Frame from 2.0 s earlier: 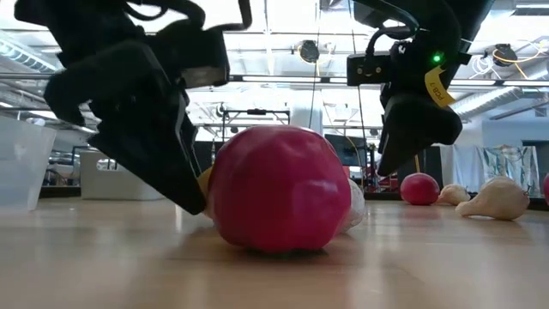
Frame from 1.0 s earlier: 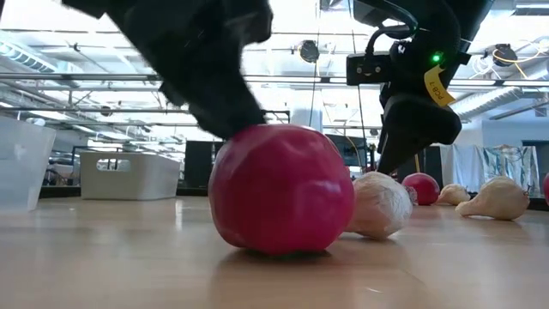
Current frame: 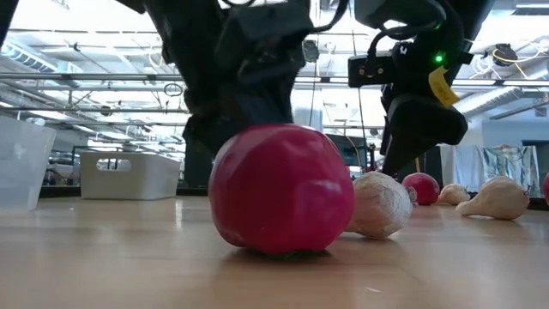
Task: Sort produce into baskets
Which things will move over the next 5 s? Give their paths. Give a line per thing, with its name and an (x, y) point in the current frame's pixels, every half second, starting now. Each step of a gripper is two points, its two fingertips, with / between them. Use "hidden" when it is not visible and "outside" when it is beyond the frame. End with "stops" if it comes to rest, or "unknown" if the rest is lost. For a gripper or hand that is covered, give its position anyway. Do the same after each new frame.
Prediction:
robot's left gripper: (265, 189)/(297, 174) (275, 203)/(301, 203) (291, 193)/(311, 196) (290, 210)/(305, 215) (255, 128)/(267, 129) (258, 130)/(270, 130) (255, 155)/(268, 154) (255, 140)/(272, 138) (239, 93)/(252, 92) (233, 85)/(244, 76) (235, 77)/(245, 72)
robot's right gripper: (386, 176)/(384, 157) (385, 176)/(383, 157) (385, 176)/(383, 157) (386, 176)/(383, 157) (386, 176)/(383, 157) (376, 175)/(373, 156) (370, 172)/(368, 152) (360, 172)/(360, 152) (369, 163)/(370, 149) (385, 129)/(394, 119) (389, 132)/(402, 123)

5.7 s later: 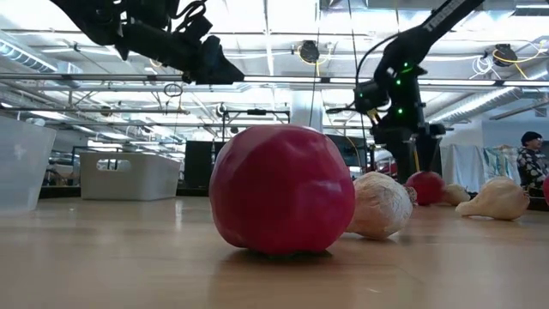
red tomato: (425, 188) (434, 188) (435, 188) (434, 189) (427, 183) (354, 135) (268, 90) (199, 100) (154, 128) (116, 171) (116, 175)
robot's left gripper: (232, 81)/(243, 76) (232, 82)/(243, 77) (231, 85)/(241, 81) (231, 86)/(241, 82) (229, 86)/(240, 81) (200, 73)/(213, 71) (154, 82)/(176, 88) (129, 85)/(153, 95) (128, 86)/(151, 96) (130, 86)/(153, 96) (141, 90)/(162, 98)
robot's right gripper: (408, 179)/(428, 173) (414, 185)/(439, 178) (418, 183)/(442, 174) (430, 207)/(451, 195) (429, 203)/(444, 195) (372, 148)/(385, 147) (243, 88)/(260, 98) (176, 102)/(196, 114) (139, 111)/(161, 124) (136, 113)/(161, 126) (201, 102)/(216, 112)

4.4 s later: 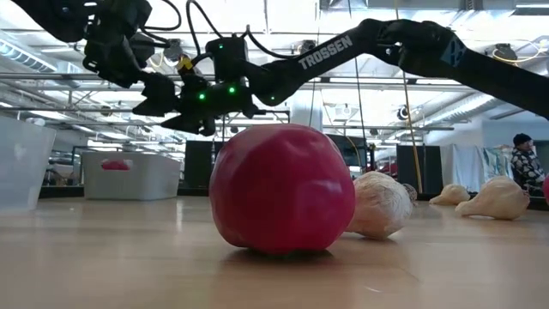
red tomato: (547, 189) (547, 189) (547, 189) (547, 189) (547, 189) (547, 189) (547, 189) (547, 189) hidden (523, 116) (314, 94)
robot's left gripper: (130, 86)/(153, 96) (135, 88)/(157, 98) (153, 92)/(173, 99) (202, 87)/(209, 85) (214, 82)/(216, 75) (214, 87)/(214, 81) (209, 97)/(208, 91) (207, 102)/(205, 96) (206, 103)/(204, 97) (206, 104)/(203, 99) (171, 97)/(185, 104)
robot's right gripper: (136, 111)/(162, 124) (174, 104)/(193, 114) (312, 65)/(329, 84) (449, 59)/(475, 75) outside outside outside outside outside outside (281, 99)/(304, 116)

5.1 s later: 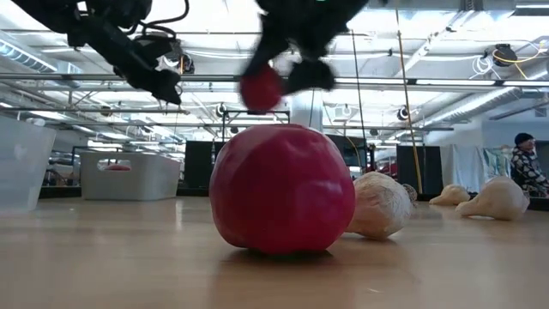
red tomato: (262, 88) (208, 95) (164, 106) (147, 119) (137, 136) (123, 158) (112, 175) stops
robot's left gripper: (165, 94)/(180, 102) (151, 92)/(169, 102) (146, 87)/(166, 95) (141, 90)/(162, 98) (139, 92)/(159, 101) (137, 95)/(157, 105) (137, 97)/(156, 107) (155, 106)/(172, 111) (205, 87)/(205, 74) (232, 45)/(218, 22) (227, 43)/(208, 19)
robot's right gripper: (243, 80)/(265, 100) (183, 86)/(204, 99) (159, 97)/(181, 108) (133, 113)/(157, 118) (138, 115)/(161, 120) (138, 119)/(162, 124) (136, 112)/(166, 119) (191, 120)/(219, 134) (294, 46)/(324, 82) outside/(447, 4) outside

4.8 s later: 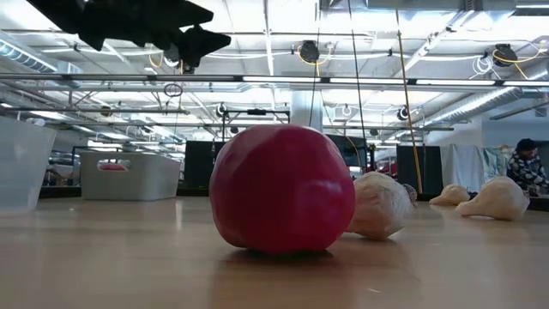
robot's left gripper: (229, 40)/(211, 15) (227, 43)/(208, 19) (226, 49)/(205, 27) (226, 49)/(205, 26) (230, 16)/outside outside (222, 30)/(195, 1) (228, 63)/(216, 50) (228, 65)/(217, 51) (214, 52)/(206, 37) (203, 29)/(191, 9)

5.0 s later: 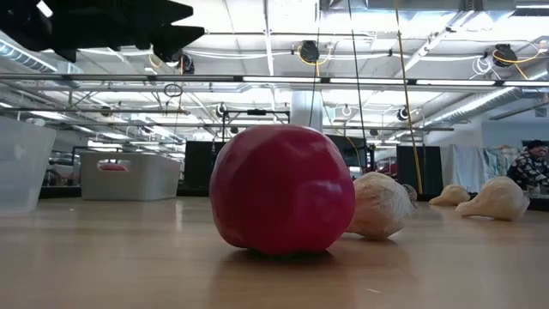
robot's right gripper: outside outside outside outside outside outside outside outside outside outside (465, 15)/(493, 112)

